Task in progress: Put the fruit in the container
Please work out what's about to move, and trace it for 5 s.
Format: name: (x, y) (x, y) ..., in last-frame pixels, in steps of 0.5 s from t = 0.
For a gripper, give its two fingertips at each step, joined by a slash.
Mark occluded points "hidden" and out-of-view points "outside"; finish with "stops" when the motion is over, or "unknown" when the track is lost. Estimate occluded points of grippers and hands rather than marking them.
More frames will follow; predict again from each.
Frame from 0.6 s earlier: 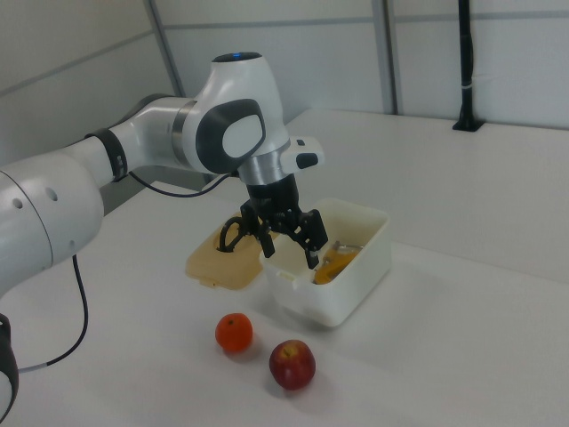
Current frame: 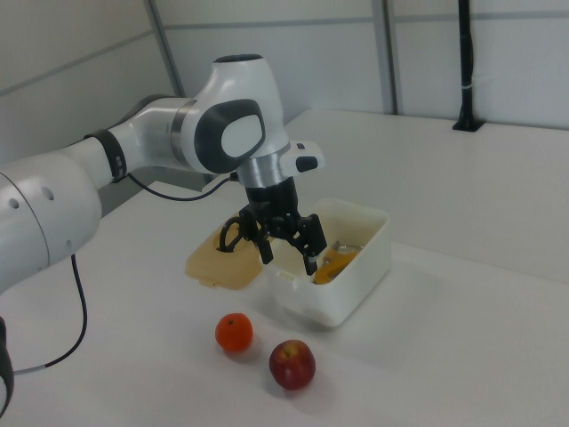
red apple: (293, 365) (293, 365) (293, 365) (293, 364) (294, 345) (295, 259) (303, 255) (314, 273) (319, 281) (321, 283) (322, 285)
gripper: (312, 273)/(271, 263) (301, 314)/(259, 306) (305, 348)/(264, 343) (309, 365)/(268, 363) (312, 359)/(275, 359) (308, 261)/(273, 253) (325, 243)/(296, 230) (321, 253)/(288, 239) (258, 298)/(218, 292) (240, 329)/(201, 331) (257, 338)/(221, 342)

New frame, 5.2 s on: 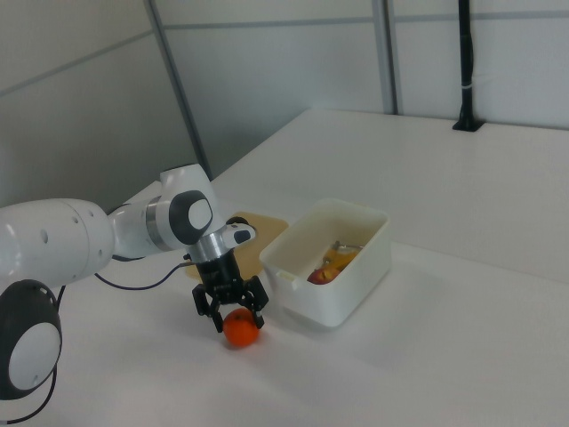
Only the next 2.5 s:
orange: (241, 327) (242, 326) (261, 291) (285, 247) (292, 261) (293, 281)
gripper: (260, 328)/(224, 332) (259, 325)/(229, 329) (257, 273)/(228, 275) (302, 241)/(276, 234) (303, 254)/(273, 246) (285, 268)/(249, 260)

